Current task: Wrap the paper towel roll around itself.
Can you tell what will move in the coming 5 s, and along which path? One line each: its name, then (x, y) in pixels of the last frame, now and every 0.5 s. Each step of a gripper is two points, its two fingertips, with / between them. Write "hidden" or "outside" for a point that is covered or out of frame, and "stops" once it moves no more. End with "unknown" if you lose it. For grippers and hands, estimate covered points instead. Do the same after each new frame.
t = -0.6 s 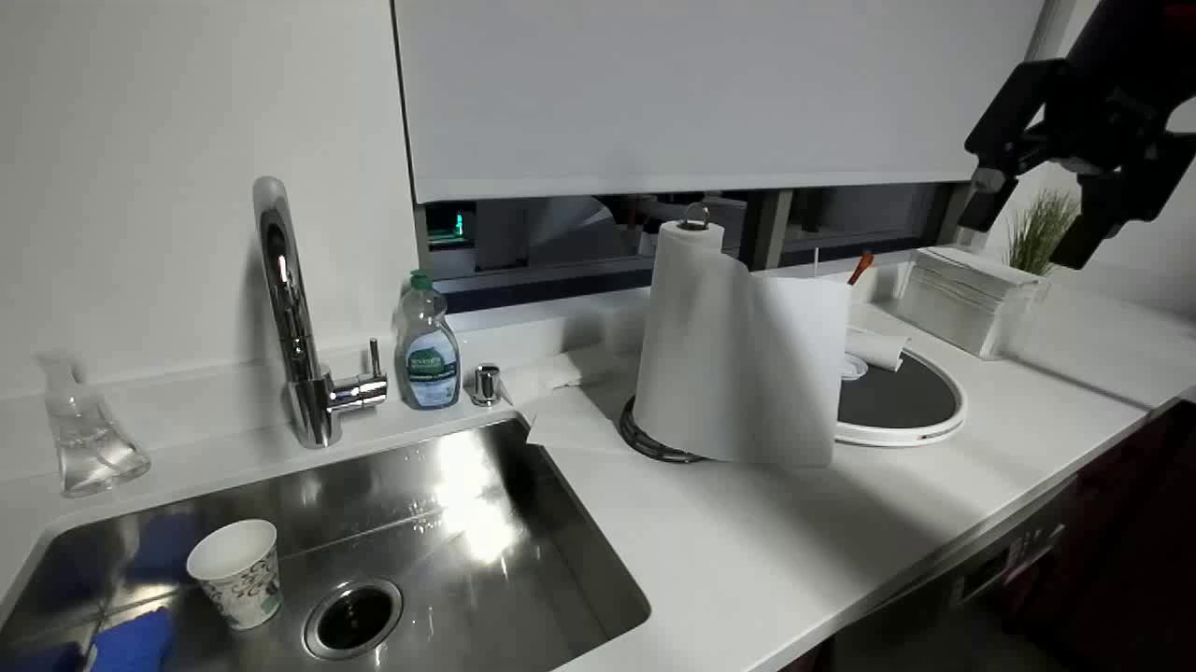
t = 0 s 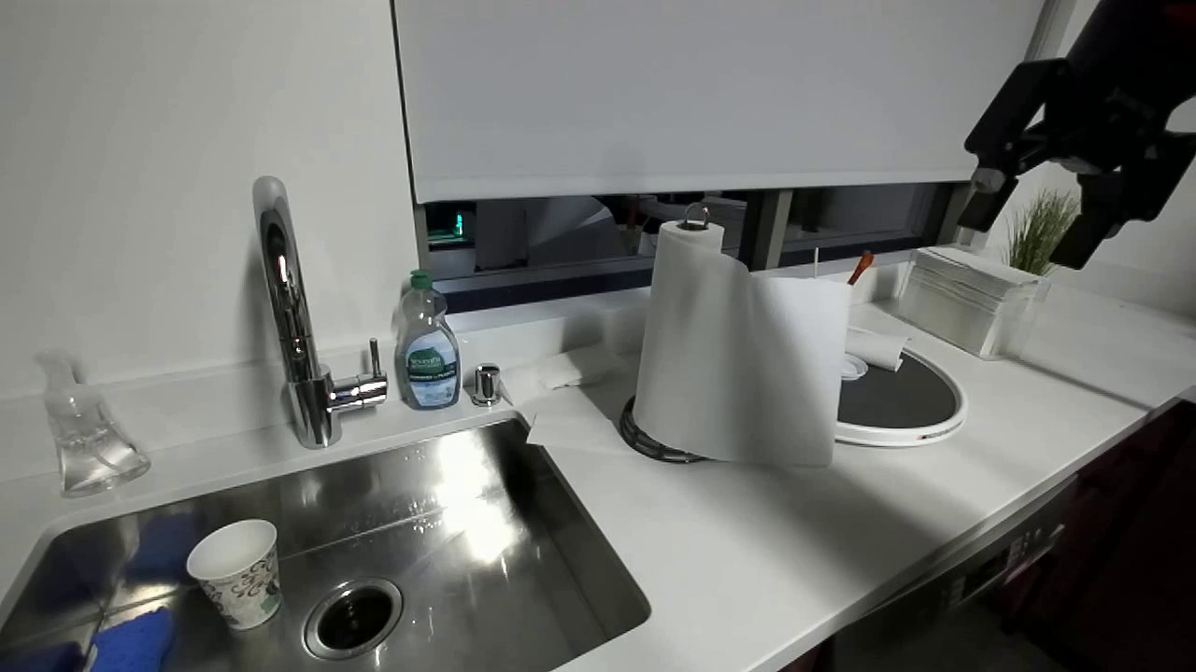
white paper towel roll: (725, 353) (725, 353) (725, 353) (725, 353) (725, 353) (725, 353) (725, 352) (726, 352) (727, 351) (726, 341) (725, 327)
black robot gripper: (968, 226)/(1061, 263) (951, 199)/(1036, 238) (934, 171)/(1010, 213) (909, 179)/(981, 215) (882, 212)/(950, 238) (856, 244)/(920, 266) (846, 264)/(896, 280) (848, 274)/(878, 283) (850, 283)/(859, 287) (812, 252)/(817, 253) (761, 205)/(766, 207)

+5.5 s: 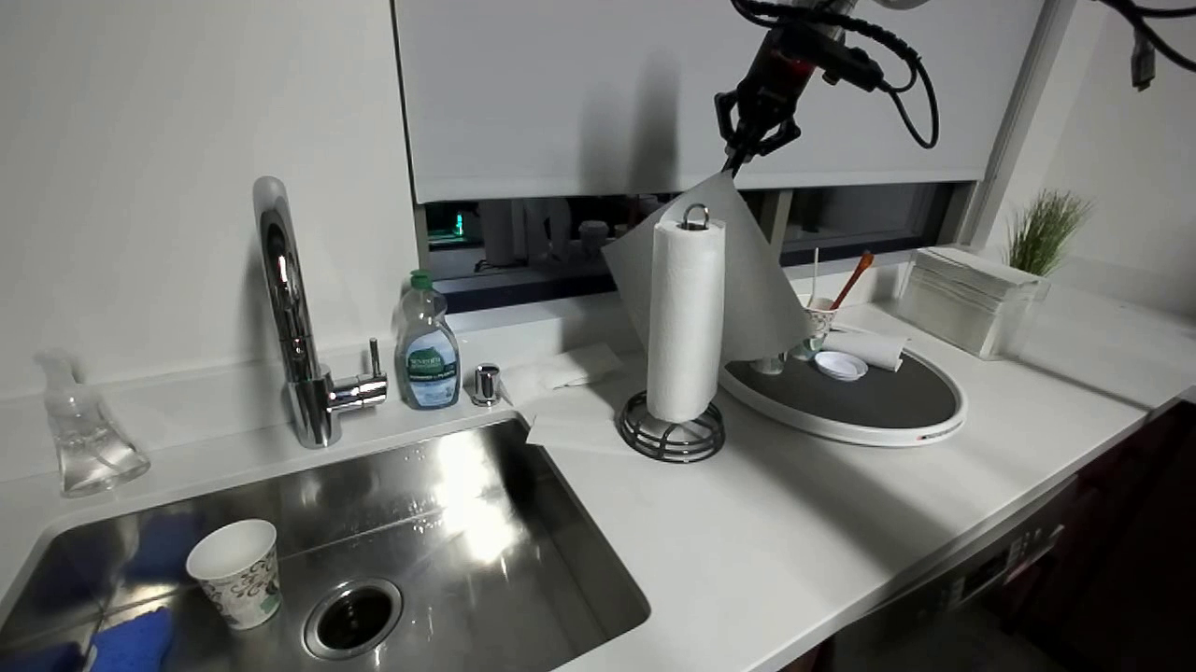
white paper towel roll: (701, 304) (689, 303) (679, 310) (675, 314) (673, 314) (662, 322) (655, 333) (647, 347) (638, 363) (631, 375) (630, 373)
loose white paper towel piece: (570, 399) (570, 399) (570, 399) (570, 399) (570, 399) (570, 399) (570, 399) (569, 419) (567, 441) (566, 459) (566, 459)
black robot gripper: (725, 177)/(731, 179) (715, 176)/(720, 177) (692, 186)/(699, 187) (691, 190)/(696, 189) (690, 189)/(695, 187) (676, 206)/(680, 204) (668, 207)/(672, 205) (684, 196)/(696, 186) (702, 182)/(726, 164) (727, 174)/(757, 146) (772, 197)/(794, 165)

